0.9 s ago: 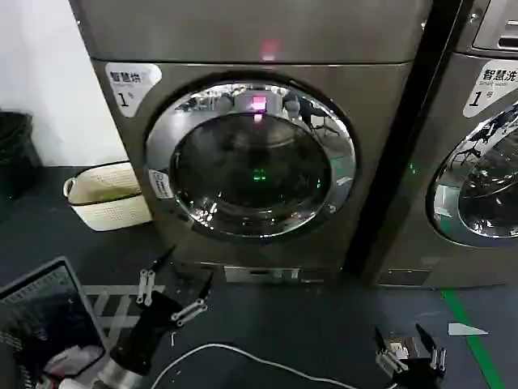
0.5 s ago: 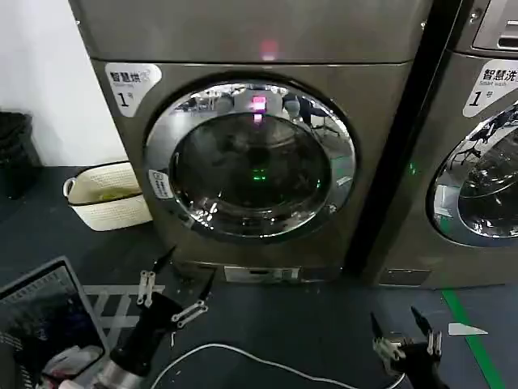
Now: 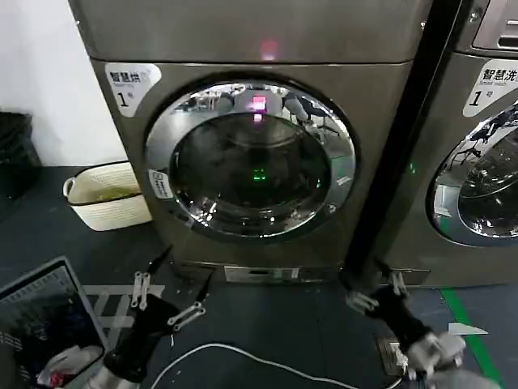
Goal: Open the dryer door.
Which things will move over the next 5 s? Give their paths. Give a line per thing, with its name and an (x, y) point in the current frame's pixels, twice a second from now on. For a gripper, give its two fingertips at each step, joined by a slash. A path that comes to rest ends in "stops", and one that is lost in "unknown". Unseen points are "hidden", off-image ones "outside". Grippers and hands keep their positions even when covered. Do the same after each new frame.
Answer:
round chrome-rimmed glass dryer door: (251, 160) (251, 160) (251, 160) (251, 160) (251, 160) (251, 160) (249, 164) (246, 176) (249, 205) (257, 225) (268, 236)
left gripper: (172, 244)/(213, 271) (167, 251)/(210, 274) (167, 252)/(210, 275) (166, 253)/(208, 276) (161, 254)/(204, 277) (155, 254)/(198, 280) (137, 254)/(182, 278) (69, 249)/(121, 264) (32, 239)/(85, 251) (87, 221)/(132, 242) (173, 203)/(209, 236)
right gripper: (338, 274)/(374, 257) (291, 233)/(321, 207) (251, 214)/(280, 187) (214, 205)/(241, 176) (184, 201)/(209, 173) (163, 198)/(185, 173) (153, 215)/(171, 185) (161, 255)/(172, 213) (204, 304)/(200, 250) (305, 302)/(311, 250) (407, 273)/(437, 229)

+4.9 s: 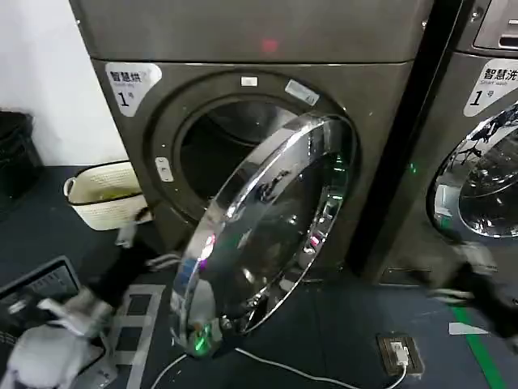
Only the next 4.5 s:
round chrome-rimmed glass dryer door: (263, 233) (287, 247) (324, 249) (380, 236) (437, 223) (461, 217) stops
left gripper: (159, 203)/(197, 235) (233, 204)/(259, 242) (293, 204)/(315, 245) (334, 203)/(360, 243) (375, 201)/(405, 241) (374, 207)/(394, 248) (292, 240)/(295, 276) (206, 263)/(203, 289) (140, 271)/(138, 287) (87, 278)/(86, 286)

